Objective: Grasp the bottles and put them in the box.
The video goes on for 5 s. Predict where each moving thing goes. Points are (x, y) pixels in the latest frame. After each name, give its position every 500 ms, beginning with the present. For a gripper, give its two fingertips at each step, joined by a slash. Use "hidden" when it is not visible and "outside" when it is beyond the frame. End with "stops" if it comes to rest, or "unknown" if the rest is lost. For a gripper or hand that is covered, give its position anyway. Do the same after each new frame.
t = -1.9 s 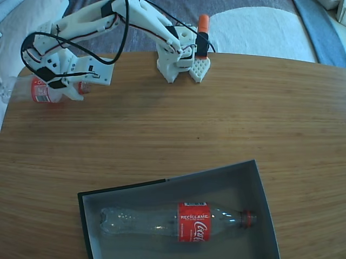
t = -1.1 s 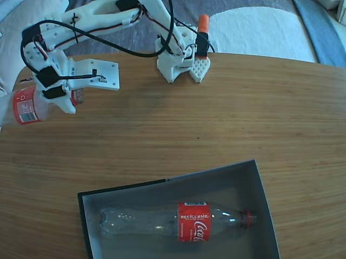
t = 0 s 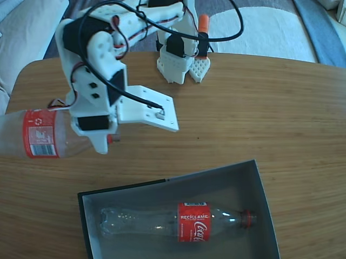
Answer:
clear Coca-Cola bottle: (27, 134) (73, 165) (125, 186) (142, 207) (145, 217) (148, 227) (151, 236) (153, 240) (157, 245) (168, 251) (178, 257)
gripper: (104, 136)/(104, 148) (153, 155)/(156, 167) (209, 162)/(216, 173) (225, 175)/(232, 186) (228, 193)/(235, 204) (231, 208)/(238, 219) (231, 212)/(236, 223) (232, 222)/(238, 233) (229, 227)/(233, 238) (230, 230)/(234, 241) (231, 230)/(240, 258)

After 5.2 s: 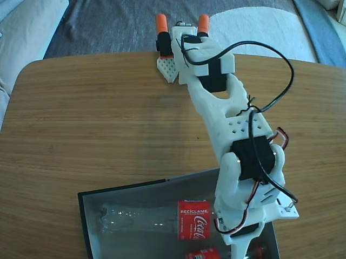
clear Coca-Cola bottle: (176, 219) (174, 211) (173, 212) (175, 221) stops
gripper: (228, 230)/outside (219, 230)/outside (209, 216)/(214, 242) (205, 214)/(207, 227) (199, 189)/(199, 190) (186, 159)/(186, 159) (186, 144)/(186, 144) (195, 128)/(195, 128) (187, 117)/(187, 118) (185, 115)/(185, 115) (185, 115)/(185, 115)

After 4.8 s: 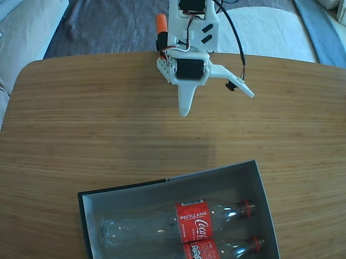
gripper: (184, 115)/(184, 115) (190, 117)/(190, 117) (187, 122)/(188, 122) (181, 121)/(181, 122) stops

